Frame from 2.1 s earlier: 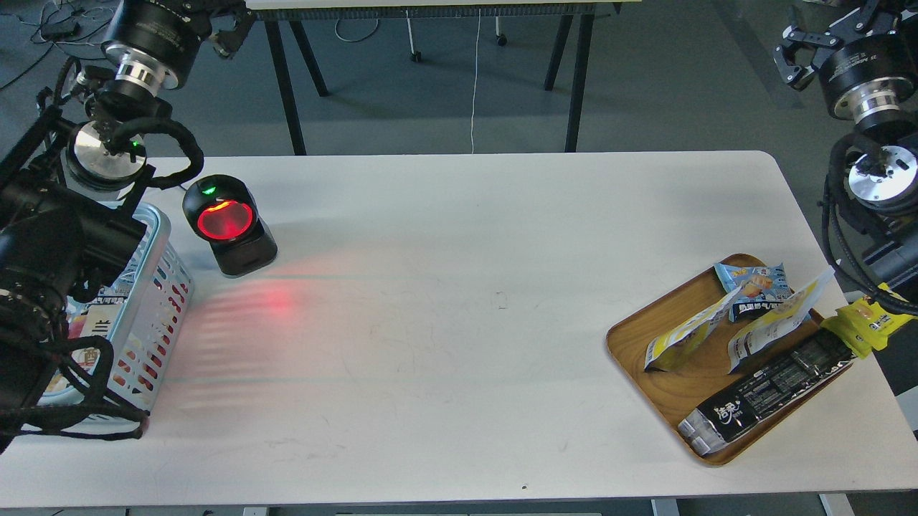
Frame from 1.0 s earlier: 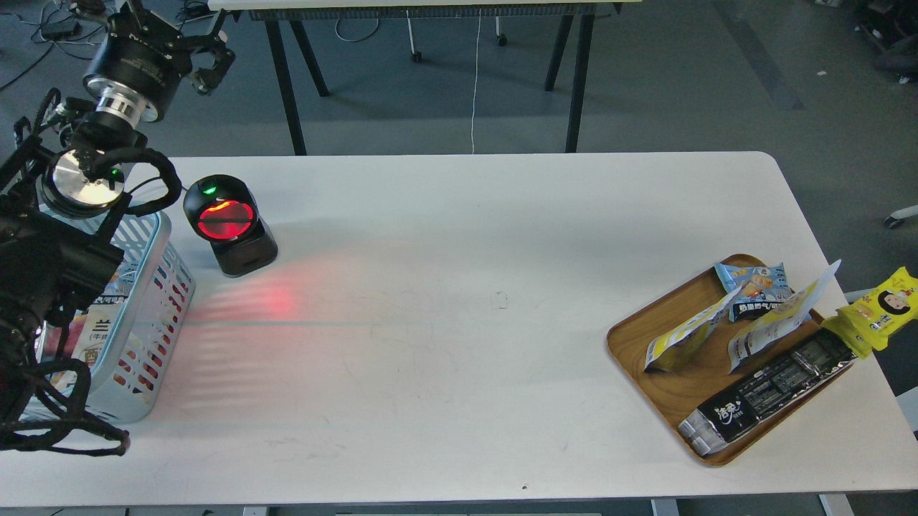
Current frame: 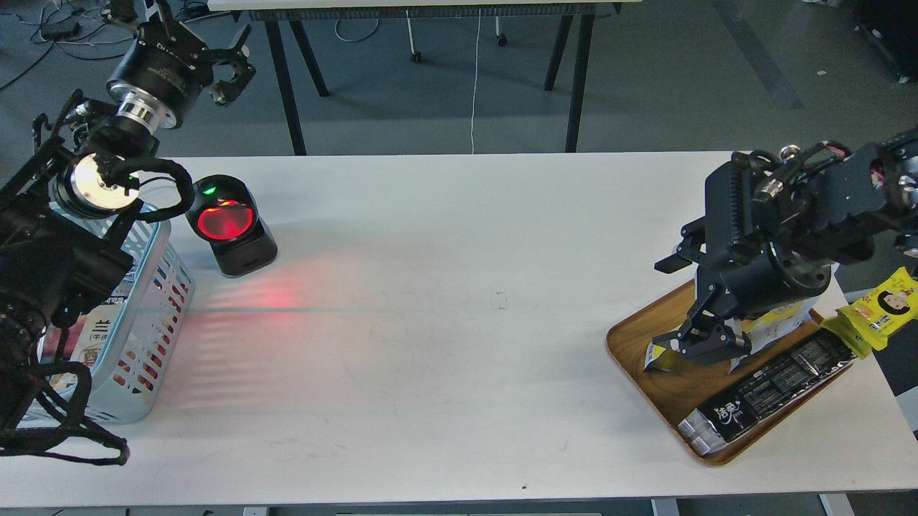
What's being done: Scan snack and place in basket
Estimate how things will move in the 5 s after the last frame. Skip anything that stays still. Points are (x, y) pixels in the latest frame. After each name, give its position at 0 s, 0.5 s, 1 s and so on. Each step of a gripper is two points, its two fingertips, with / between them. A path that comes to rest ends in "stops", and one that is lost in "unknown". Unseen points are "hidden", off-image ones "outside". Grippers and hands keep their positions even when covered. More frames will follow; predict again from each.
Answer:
yellow and white snack pouch: (690, 334) (690, 334) (642, 302) (577, 258) (511, 231) (445, 275) (424, 308) (430, 315) stops
robot's left gripper: outside/(254, 40) outside/(253, 42) outside/(254, 42) outside/(247, 33) outside/(222, 26) outside/(218, 15) outside/(218, 15) outside outside (488, 78)/(437, 64) (499, 268)/(460, 215)
robot's right gripper: (664, 347)/(667, 281) (706, 361)/(708, 306) (714, 324)/(715, 319) (690, 283)/(690, 283) (532, 213)/(532, 213) (448, 262)/(448, 262) (441, 296)/(442, 280) (405, 203)/(434, 152) outside/(621, 37) outside/(742, 16) (795, 13)/(731, 66)

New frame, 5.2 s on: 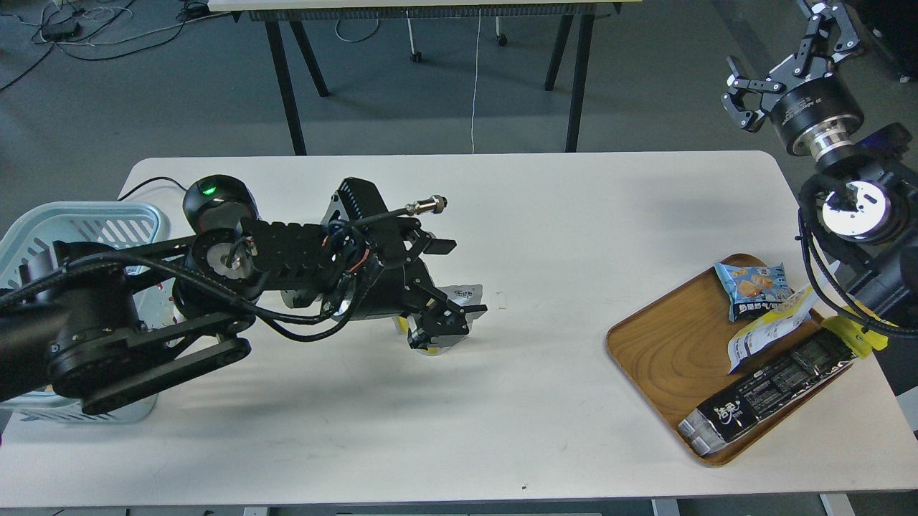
yellow and white snack pouch: (432, 315) (435, 317) (394, 289) (306, 254) (258, 240) (267, 236) (233, 204) (106, 184) (102, 255) (100, 275) (100, 275)
robot's left gripper: (482, 307)/(451, 251) (443, 296)/(439, 289) (428, 290)/(428, 290) (304, 219)/(304, 218) (257, 215)/(256, 214) (284, 223)/(284, 222) (259, 155)/(258, 154) (79, 153)/(76, 151) (32, 225)/outside (89, 16)/(61, 46) outside
robot's right gripper: (794, 9)/(730, 63) (799, 7)/(735, 61) (800, 4)/(735, 59) outside/(737, 47) outside/(743, 43) outside/(745, 42) outside/(750, 42) outside/(744, 44) outside/(745, 43) outside/(764, 21) outside

